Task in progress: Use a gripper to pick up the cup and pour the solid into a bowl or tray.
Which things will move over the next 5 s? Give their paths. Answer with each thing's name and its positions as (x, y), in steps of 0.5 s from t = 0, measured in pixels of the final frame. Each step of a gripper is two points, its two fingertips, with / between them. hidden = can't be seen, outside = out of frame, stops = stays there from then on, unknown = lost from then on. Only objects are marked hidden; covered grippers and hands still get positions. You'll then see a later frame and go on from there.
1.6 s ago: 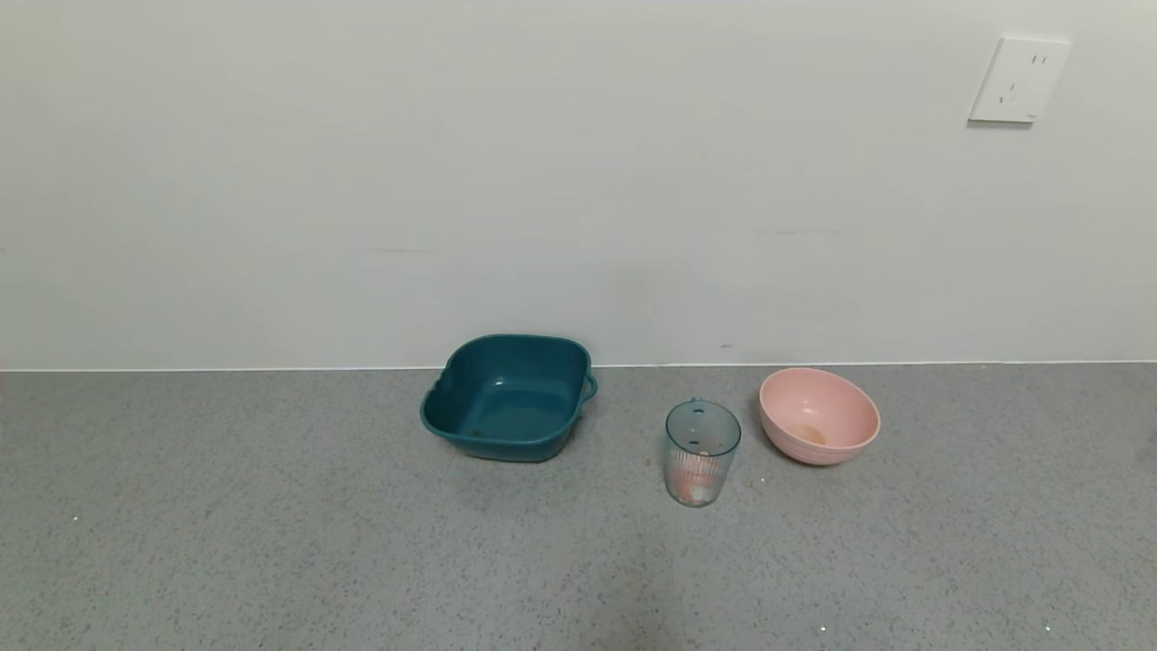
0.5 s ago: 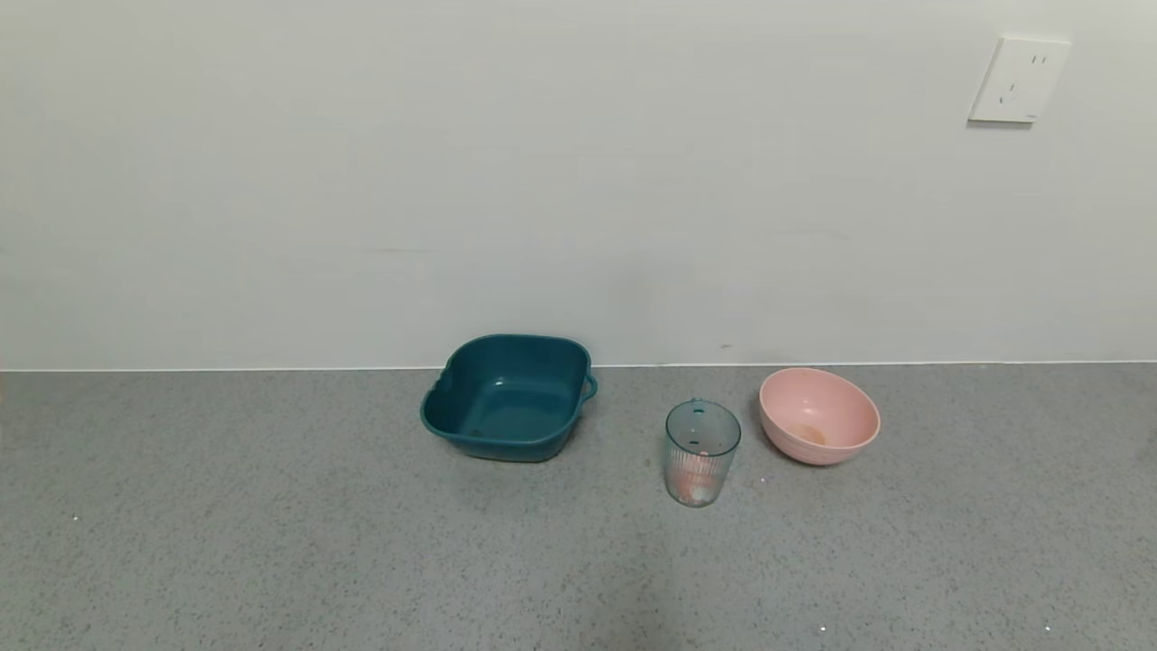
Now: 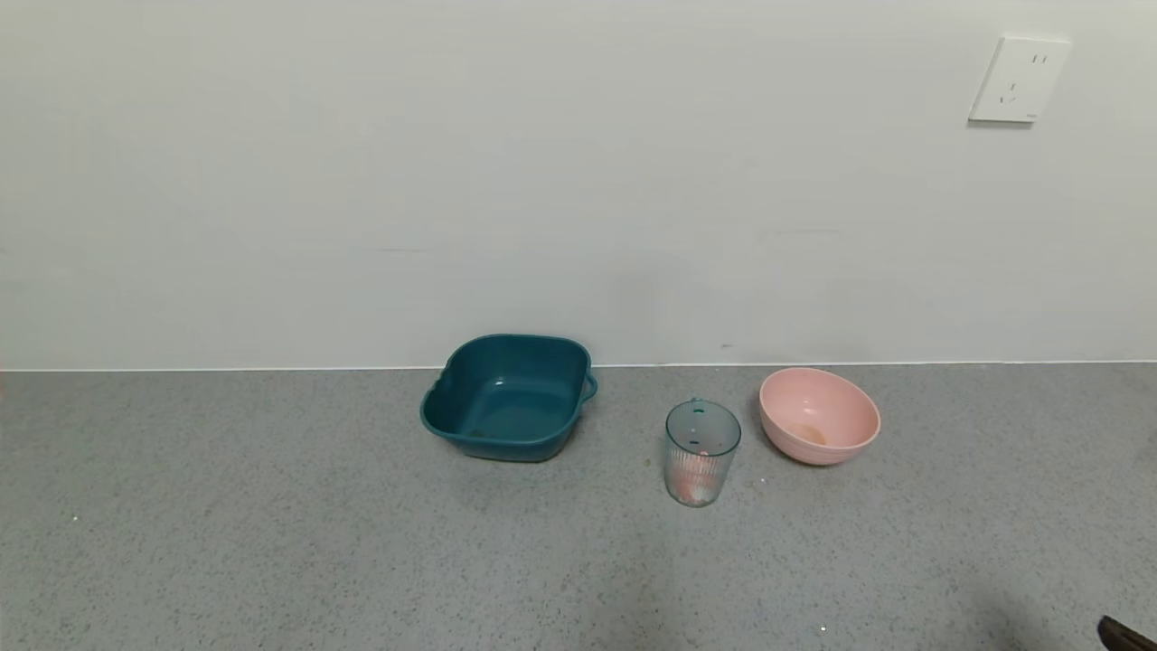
robot's right gripper: (1109, 624)/outside (946, 569)/(1021, 524) (828, 520)/(902, 481) (748, 486)/(818, 454) (711, 509)/(777, 476) (688, 496)/(753, 466) (671, 485)/(733, 457) (664, 474)/(725, 448) (663, 464)/(723, 440) stops

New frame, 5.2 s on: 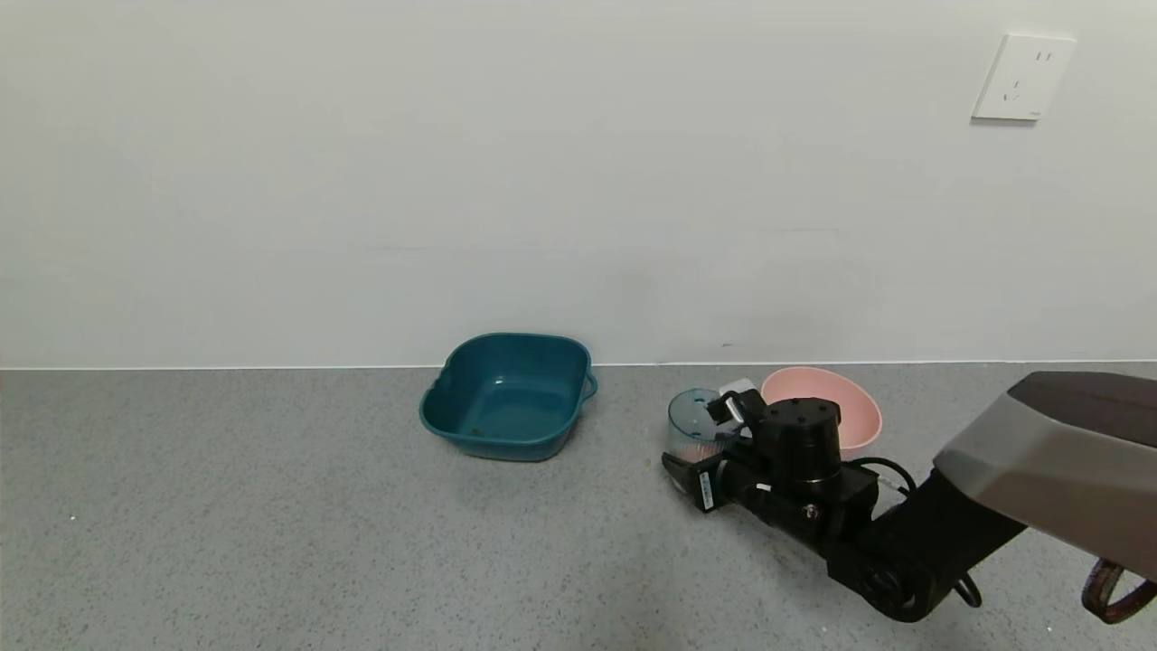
clear blue ribbed cup: (700, 439) (696, 385) (692, 331) (668, 294) (640, 296) (618, 304) (606, 296) (586, 294) (575, 295) (579, 299) (584, 300)
orange and white candies: (694, 467) hidden hidden hidden hidden hidden hidden hidden (559, 347) (539, 389) (524, 420)
robot's right gripper: (670, 456)/(718, 436) (671, 406)/(721, 383) (667, 351)/(718, 323) (657, 297)/(707, 262) (625, 336)/(662, 290) (623, 318)/(643, 263) (624, 310)/(622, 253) (604, 312)/(587, 257) (602, 312)/(571, 265) (604, 315)/(563, 279) (611, 306)/(567, 275)

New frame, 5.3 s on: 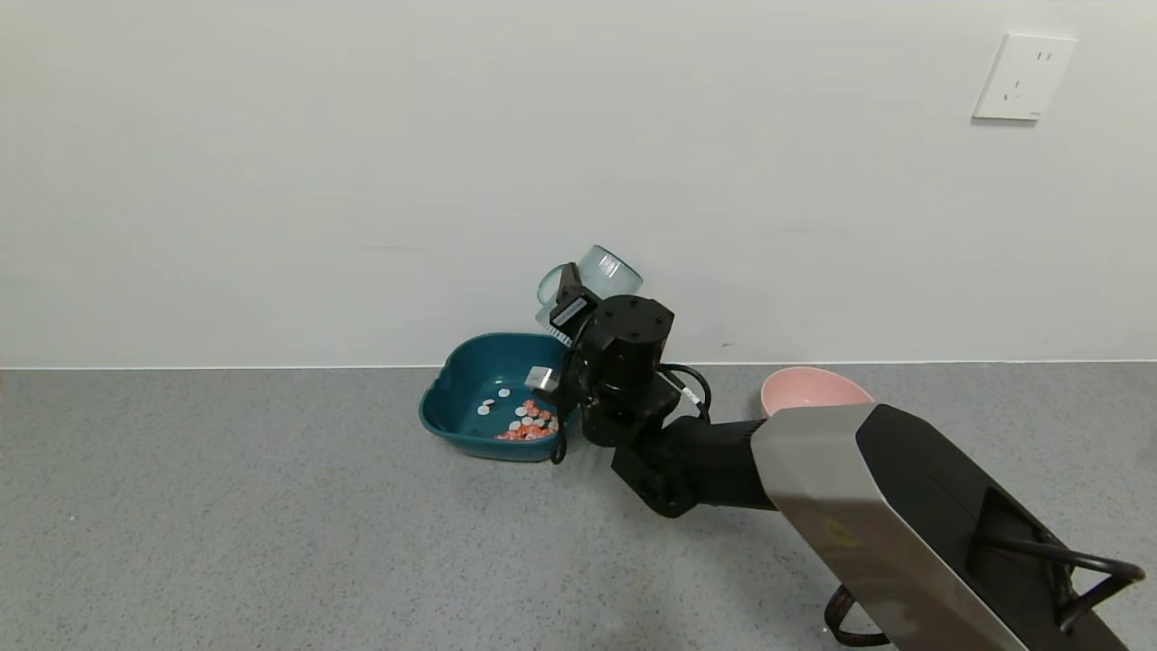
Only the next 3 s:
clear blue ribbed cup: (589, 295) (613, 280) (630, 278) hidden (645, 303) (684, 337) (707, 362)
robot's right gripper: (614, 302)/(572, 267) (631, 298)/(613, 246) (634, 297)/(648, 241) (611, 320)/(663, 274) (629, 330)/(696, 298) (663, 358)/(732, 337) (685, 398)/(749, 382)

